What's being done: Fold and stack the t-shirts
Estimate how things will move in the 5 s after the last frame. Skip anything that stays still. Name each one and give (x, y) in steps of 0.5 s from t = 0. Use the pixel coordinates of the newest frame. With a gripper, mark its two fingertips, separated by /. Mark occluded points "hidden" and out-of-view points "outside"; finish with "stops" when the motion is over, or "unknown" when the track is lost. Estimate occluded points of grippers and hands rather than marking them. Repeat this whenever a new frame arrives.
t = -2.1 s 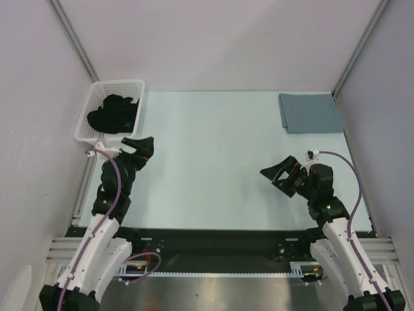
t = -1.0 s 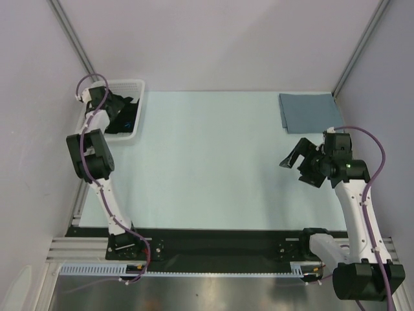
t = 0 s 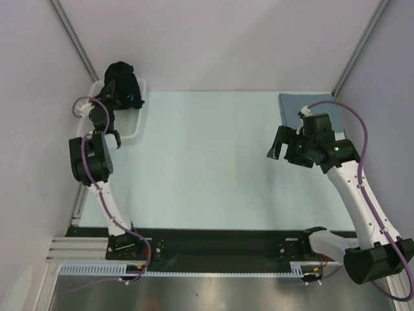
black t-shirt with blue star: (122, 87) (153, 108) (184, 131) (220, 185) (221, 185) (221, 178) (204, 126) (208, 132) (227, 159) (231, 166) (229, 165)
robot's left gripper: (115, 81)/(115, 81) (137, 95)/(137, 95) (176, 105)/(178, 100) (186, 169)/(197, 168) (204, 180)/(216, 181) (217, 192)/(217, 192) (176, 98)/(176, 98) (165, 153)/(184, 157) (162, 167)/(183, 165) (160, 175)/(178, 169) (176, 167)/(176, 167)
robot's right gripper: (269, 155)/(291, 161) (264, 163)/(286, 166) (260, 166)/(281, 170) (244, 192)/(255, 195) (229, 170)/(243, 175) (239, 157)/(239, 157) (234, 77)/(234, 77) (269, 173)/(279, 177) (275, 157)/(289, 165) (288, 171)/(299, 177) (290, 176)/(290, 176)

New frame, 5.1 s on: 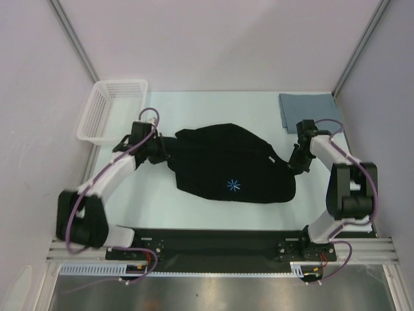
black t-shirt with blue star: (228, 165) (204, 163) (236, 175) (233, 178) (233, 178) (232, 178) (228, 180) (221, 181) stops
robot's left gripper: (171, 157)/(171, 157) (135, 147)/(135, 147) (157, 123)/(167, 121) (152, 166)/(165, 163) (155, 196)/(166, 189) (162, 195)/(164, 193) (133, 167)/(133, 167) (144, 168)/(144, 168) (122, 169)/(132, 159) (127, 198)/(136, 182) (129, 186)/(138, 171)
robot's right gripper: (293, 174)/(293, 174) (322, 141)/(322, 141) (297, 120)/(298, 121) (290, 145)/(300, 151) (281, 175)/(292, 181) (301, 184)/(311, 193) (285, 175)/(296, 182) (275, 171)/(284, 178) (274, 167)/(283, 174) (271, 169)/(280, 176) (269, 169)/(279, 175)

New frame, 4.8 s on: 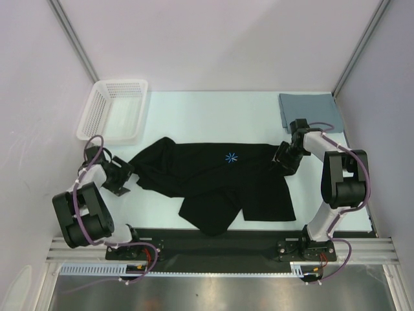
black t-shirt with blue star: (221, 181) (221, 181) (222, 181) (236, 175) stops
robot's left gripper: (129, 189)/(138, 174) (140, 188)/(145, 179) (149, 185)/(149, 185) (166, 189)/(170, 183) (162, 189)/(174, 181) (169, 183)/(176, 178) (164, 153)/(171, 150) (156, 155)/(165, 152) (163, 212)/(171, 203) (164, 216)/(171, 206) (166, 215)/(173, 205)
robot's right gripper: (271, 169)/(280, 175) (261, 173)/(271, 177) (270, 174)/(275, 176) (301, 168)/(306, 171) (251, 152)/(259, 154) (230, 175)/(236, 177) (239, 173)/(245, 175) (243, 178)/(250, 180) (247, 179)/(254, 181) (254, 182)/(261, 185) (256, 182)/(263, 185)

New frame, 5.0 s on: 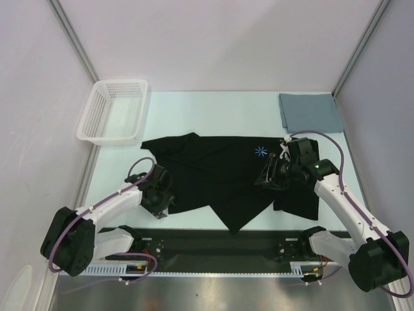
black t-shirt with blue star: (235, 176) (235, 176) (234, 175) (227, 175) (223, 174) (222, 174) (222, 174) (222, 174) (222, 174) (229, 169) (233, 164)
robot's left gripper: (166, 215)/(173, 205) (171, 209)/(171, 209) (142, 169)/(142, 169) (130, 169)/(130, 169) (137, 169)/(137, 169) (140, 170)/(140, 170) (143, 169)/(143, 169) (144, 169)/(144, 169) (144, 169)/(144, 169) (144, 166)/(144, 166) (131, 128)/(131, 128)
robot's right gripper: (256, 182)/(263, 185) (259, 182)/(266, 185) (281, 187)/(287, 193) (279, 195)/(284, 199) (263, 169)/(269, 173) (290, 193)/(299, 201) (295, 198)/(301, 204) (291, 200)/(297, 205) (292, 201)/(292, 201) (307, 147)/(307, 147) (362, 81)/(362, 81)

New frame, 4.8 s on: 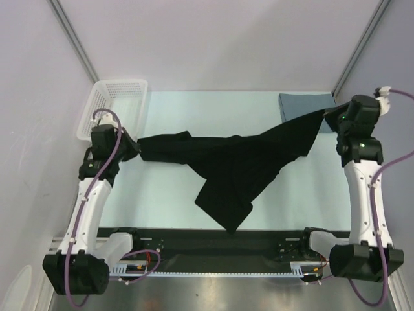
black t-shirt with blue star: (236, 163) (227, 166) (218, 169) (213, 174) (221, 192) (223, 188) (230, 163) (224, 165) (219, 168) (219, 172) (219, 174)
robot's left gripper: (139, 145)/(139, 145) (106, 96)/(106, 96) (37, 92)/(37, 92) outside outside (6, 84)/(6, 84) (123, 99)/(123, 99) (137, 117)/(137, 117) (138, 117)/(138, 117) (141, 119)/(141, 119) (142, 129)/(142, 129)
robot's right gripper: (329, 110)/(329, 110) (412, 50)/(412, 50) outside outside outside outside (309, 43)/(309, 43) (277, 79)/(277, 79) (281, 79)/(281, 79) (289, 98)/(289, 98) (288, 114)/(288, 114)

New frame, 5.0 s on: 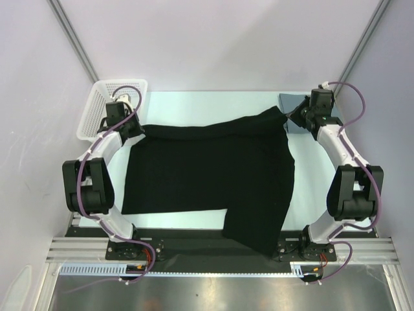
black t-shirt with blue star: (219, 174) (219, 176) (219, 176) (221, 176) (224, 177) (228, 177) stops
robot's left gripper: (143, 129)/(143, 129) (156, 152)/(156, 152) (140, 171)/(156, 162) (141, 195)/(149, 184) (145, 192)/(151, 179) (164, 200)/(171, 188) (158, 222)/(169, 208) (150, 208)/(163, 193) (156, 202)/(168, 189) (163, 197)/(163, 197) (153, 213)/(157, 208)
robot's right gripper: (288, 116)/(288, 116) (275, 142)/(275, 142) (267, 157)/(278, 163) (262, 176)/(273, 181) (283, 181)/(290, 190) (305, 183)/(312, 192) (315, 179)/(323, 187) (280, 170)/(290, 176) (276, 178)/(287, 184) (285, 182)/(294, 188) (288, 168)/(297, 176)

